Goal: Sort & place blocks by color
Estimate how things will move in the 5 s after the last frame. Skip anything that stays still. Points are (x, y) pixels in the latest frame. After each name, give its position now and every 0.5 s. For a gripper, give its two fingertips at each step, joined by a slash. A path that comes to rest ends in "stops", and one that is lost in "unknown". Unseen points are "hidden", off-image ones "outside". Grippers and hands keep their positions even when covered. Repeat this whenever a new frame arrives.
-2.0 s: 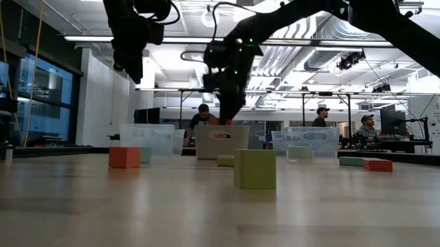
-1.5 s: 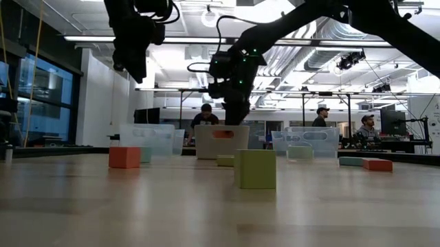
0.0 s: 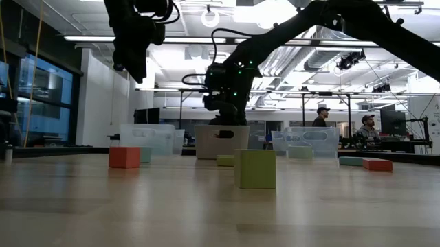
teal cube: (142, 154) (142, 154) (142, 154) (142, 154) (142, 154) (142, 154) (142, 154) (142, 154) (142, 154) (149, 139) (157, 119)
robot's left gripper: (143, 83)/(146, 79) (143, 83)/(145, 79) (142, 84)/(144, 82) (141, 84)/(144, 81) (129, 99)/(134, 95) (134, 112)/(143, 107) (136, 137)/(146, 134) (136, 142)/(146, 142) (139, 151)/(150, 151) (139, 161)/(147, 162) (150, 150)/(153, 150)
robot's right gripper: (221, 146)/(223, 146) (222, 147)/(226, 148) (215, 130)/(220, 132) (219, 93)/(224, 96) (238, 69)/(244, 72) (245, 65)/(250, 68) stops

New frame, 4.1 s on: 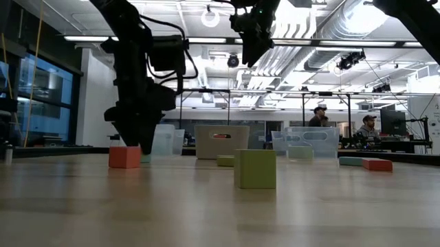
teal cube: (142, 154) (150, 135) (158, 115) (166, 96) (160, 98) (151, 118) (148, 137) (146, 143) (146, 147) hidden hidden
robot's left gripper: (139, 155)/(150, 156) (140, 161)/(146, 162) (156, 143)/(158, 142) (171, 101)/(173, 100) (162, 97)/(164, 97) (153, 119)/(156, 119) (152, 135)/(154, 136) (150, 143)/(153, 144) (151, 143)/(155, 144) (152, 137)/(156, 138) (156, 110)/(160, 111)
robot's right gripper: (244, 65)/(249, 68) (243, 65)/(248, 67) (242, 64)/(248, 67) (241, 61)/(248, 65) (239, 59)/(247, 62) (232, 56)/(242, 60) (232, 56)/(241, 60) (232, 56)/(241, 60) (232, 56)/(241, 60) (230, 52)/(240, 57) (239, 40)/(248, 47)

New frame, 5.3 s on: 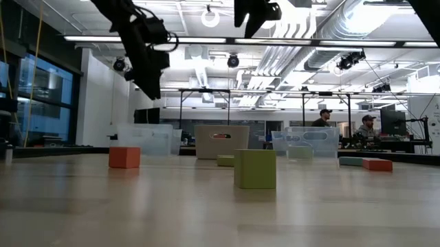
flat green block: (230, 161) (230, 161) (230, 161) (230, 161) (230, 161) (230, 161) (231, 161) (233, 161) (228, 138) (232, 111) (249, 94)
robot's left gripper: (154, 98)/(158, 98) (140, 78)/(143, 76) (136, 54)/(138, 49) (136, 53)/(138, 49) (136, 54)/(138, 50) (136, 54)/(138, 50) (136, 54)/(138, 50) (142, 52)/(144, 48) (148, 50)/(149, 48) (150, 52)/(152, 51) (148, 54)/(150, 53)
robot's right gripper: (239, 27)/(247, 38) (244, 21)/(253, 35) (246, 54)/(252, 64) (241, 103)/(249, 108) (235, 138)/(245, 142) (229, 147)/(239, 150) (233, 162)/(242, 162) (237, 165)/(243, 164) (223, 140)/(228, 142) (217, 99)/(222, 100) (249, 97)/(253, 95)

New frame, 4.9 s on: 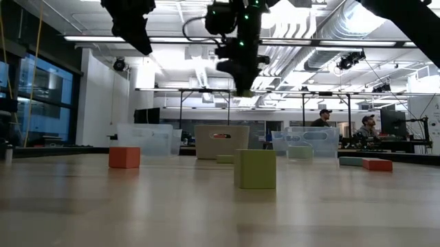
flat green block: (243, 94) (274, 96) (284, 102) (289, 107) (299, 128) (304, 136) (305, 141) (306, 149) (306, 154) stops
robot's left gripper: (148, 54)/(151, 53) (150, 62)/(153, 61) (150, 67)/(153, 66) stops
robot's right gripper: (240, 96)/(244, 94) (272, 100)/(276, 97) (282, 105)/(285, 102) (287, 111)/(291, 109) (301, 131)/(305, 129) (306, 142)/(309, 141) (307, 144)/(311, 143) (304, 145)/(308, 144) (301, 146)/(307, 145) (297, 132)/(303, 132) (274, 99)/(281, 99)

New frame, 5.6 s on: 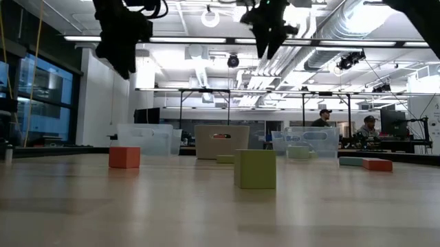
red cube: (124, 157) (124, 157) (124, 157) (124, 157) (124, 157) (125, 157) (127, 156) (145, 144) (193, 110) (209, 102) (227, 90)
robot's left gripper: (129, 78)/(134, 74) (120, 85)/(128, 79) (125, 96)/(139, 90) (129, 124)/(144, 121) (123, 146)/(139, 146) (124, 151)/(140, 151) (128, 162)/(140, 163) (150, 148)/(154, 148) (199, 110)/(202, 109) (207, 107)/(209, 106) (229, 88)/(231, 87)
robot's right gripper: (260, 60)/(268, 61) (269, 41)/(276, 43) (271, 37)/(277, 39) stops

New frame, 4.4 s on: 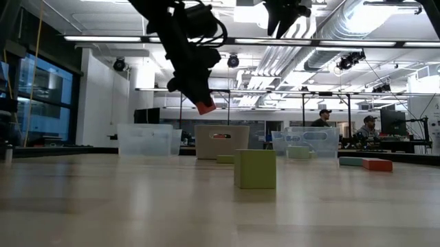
red cube: (205, 105) (224, 91) (224, 103) (219, 121) (218, 129) (217, 135) (217, 135) (218, 137) (219, 141) hidden hidden
robot's left gripper: (206, 108)/(209, 106) (225, 93)/(226, 92) (225, 101)/(227, 101) (219, 122)/(221, 121) (215, 133)/(216, 132) (214, 132)/(217, 132) (214, 132)/(217, 132) (214, 132)/(217, 132) (211, 132)/(215, 132) (210, 108)/(214, 107) (195, 84)/(198, 82)
robot's right gripper: (269, 37)/(277, 40) (270, 37)/(278, 40) (270, 37)/(278, 40) (269, 37)/(278, 40) (269, 37)/(278, 40) (269, 37)/(278, 40) (269, 37)/(278, 40) (267, 34)/(276, 37) (260, 21)/(269, 27) (262, 1)/(271, 11) (308, 44)/(316, 51)

